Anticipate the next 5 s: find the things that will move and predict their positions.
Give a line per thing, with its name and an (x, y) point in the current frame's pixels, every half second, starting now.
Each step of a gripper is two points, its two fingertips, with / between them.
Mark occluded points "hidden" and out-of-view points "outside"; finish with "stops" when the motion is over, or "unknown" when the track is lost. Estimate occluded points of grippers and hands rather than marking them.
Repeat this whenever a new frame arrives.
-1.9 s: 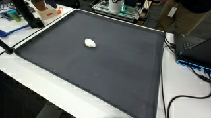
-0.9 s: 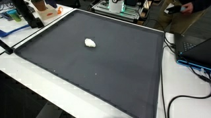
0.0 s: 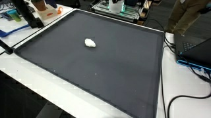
gripper: outside/(113, 3) (89, 6)/(101, 10) (88, 7)/(100, 12) (82, 12)/(92, 16) (85, 16)/(95, 20) (89, 20)/(99, 25) (90, 21)/(100, 25) (90, 21)/(102, 24) (92, 28)/(102, 32) (91, 35)/(101, 39) (90, 34)/(101, 37)

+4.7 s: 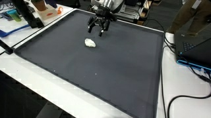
gripper: (90, 34)/(101, 37) (90, 34)/(100, 37) (90, 32)/(100, 36) (88, 32)/(99, 37) (85, 32)/(96, 38) (85, 30)/(95, 37) (87, 29)/(98, 35) (85, 28)/(96, 35) (81, 25)/(93, 32) stops

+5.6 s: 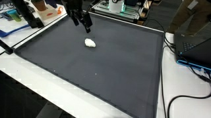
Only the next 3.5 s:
gripper: (78, 26)/(89, 33) (75, 31)/(85, 39) (73, 32)/(84, 40) (73, 32)/(84, 40) (75, 31)/(86, 39) (77, 31)/(87, 39) (80, 34)/(89, 42) (81, 36)/(90, 44)

